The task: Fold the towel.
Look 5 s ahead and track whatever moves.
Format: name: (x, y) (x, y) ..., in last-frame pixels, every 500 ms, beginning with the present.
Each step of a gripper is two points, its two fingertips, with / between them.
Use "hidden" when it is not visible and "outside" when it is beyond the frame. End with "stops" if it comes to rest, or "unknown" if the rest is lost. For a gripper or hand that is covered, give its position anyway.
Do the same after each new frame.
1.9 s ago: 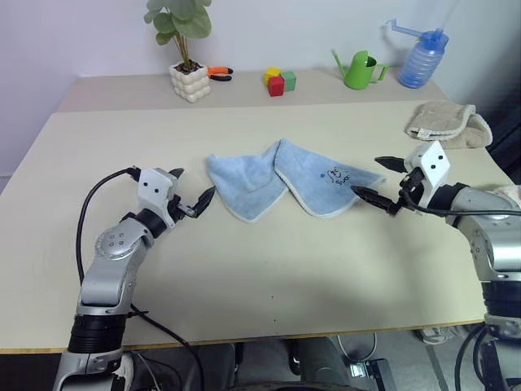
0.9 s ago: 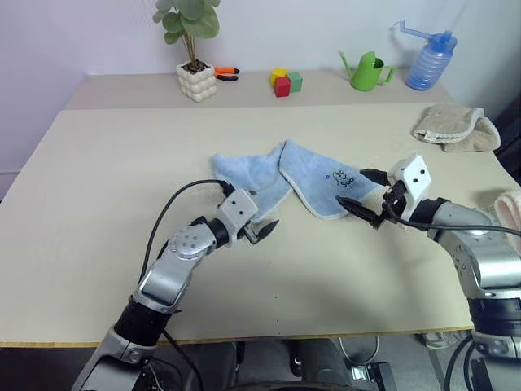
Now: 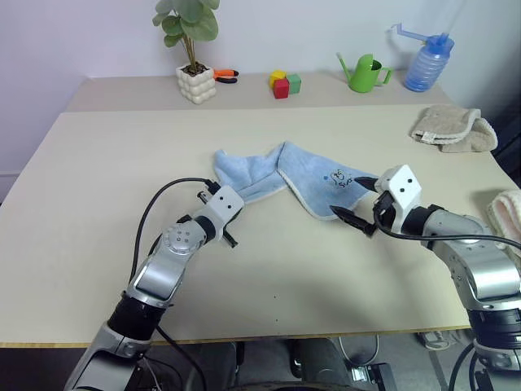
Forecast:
light blue towel: (297, 178) (298, 177) (300, 174) (292, 175) (280, 183) (269, 190) (260, 189) (261, 188) (268, 187) stops
left gripper: (239, 202)/(242, 205) (232, 192)/(234, 194) (227, 190)/(229, 193) (204, 186)/(206, 188) (183, 185)/(185, 187) (162, 184)/(164, 186) (140, 180)/(142, 182) (149, 172)/(152, 174) (173, 169)/(175, 170) (153, 169)/(173, 170) (216, 169)/(241, 181)
right gripper: (354, 179)/(330, 206) (332, 194)/(311, 222) (333, 199)/(328, 206) (349, 196)/(347, 200) (361, 201)/(359, 205) (372, 205)/(370, 211) (374, 205)/(373, 211) (369, 191)/(367, 196) (361, 182)/(358, 186) (376, 175)/(357, 185) (374, 198)/(352, 199)

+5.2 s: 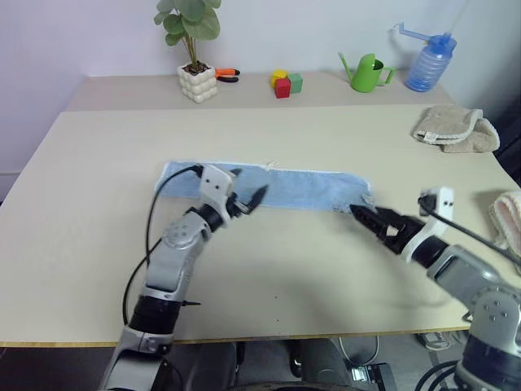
light blue towel: (266, 188) (271, 188) (285, 188) (298, 187) (280, 190) (278, 191) (278, 191) (278, 191) (279, 191) (255, 185) (246, 182)
left gripper: (241, 169)/(268, 185) (271, 179)/(297, 202) (274, 189)/(298, 215) (274, 193)/(298, 218) (274, 194)/(298, 220) (264, 195)/(288, 217) (230, 199)/(259, 207) (208, 214)/(234, 210) (211, 202)/(219, 193) (190, 175)/(192, 171) (208, 171)/(214, 170)
right gripper: (374, 207)/(350, 205) (363, 207)/(361, 202) (386, 196)/(385, 191) (375, 187)/(373, 186) (317, 196)/(313, 201) (315, 185)/(302, 204) (324, 175)/(317, 181) (325, 163)/(305, 181) (329, 152)/(305, 174) stops

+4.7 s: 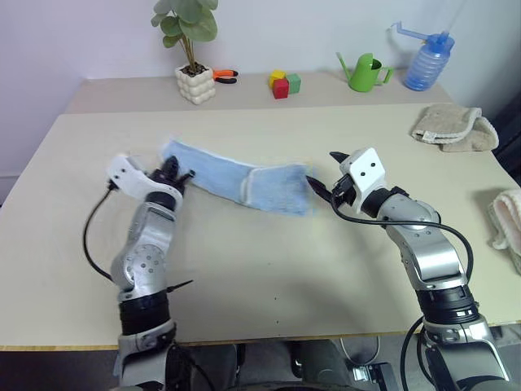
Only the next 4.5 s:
light blue towel: (239, 181) (251, 182) (262, 183) (263, 184) (262, 187) (261, 186) (256, 186) (358, 158) (430, 191) (428, 194)
left gripper: (172, 160)/(174, 156) (232, 178)/(240, 179) (279, 187)/(298, 197) (228, 170)/(235, 171) (227, 184)/(230, 185) (220, 199)/(223, 200) (232, 203)/(235, 205) (250, 196)/(252, 198) (270, 195)/(273, 197) (263, 184)/(265, 186)
right gripper: (330, 153)/(305, 175) (331, 155)/(307, 176) (332, 156)/(308, 178) (298, 154)/(291, 161) (274, 183)/(272, 186) (306, 185)/(285, 189) (281, 192)/(274, 189) (372, 163)/(370, 158) (437, 208)/(435, 203) (496, 173)/(475, 200)

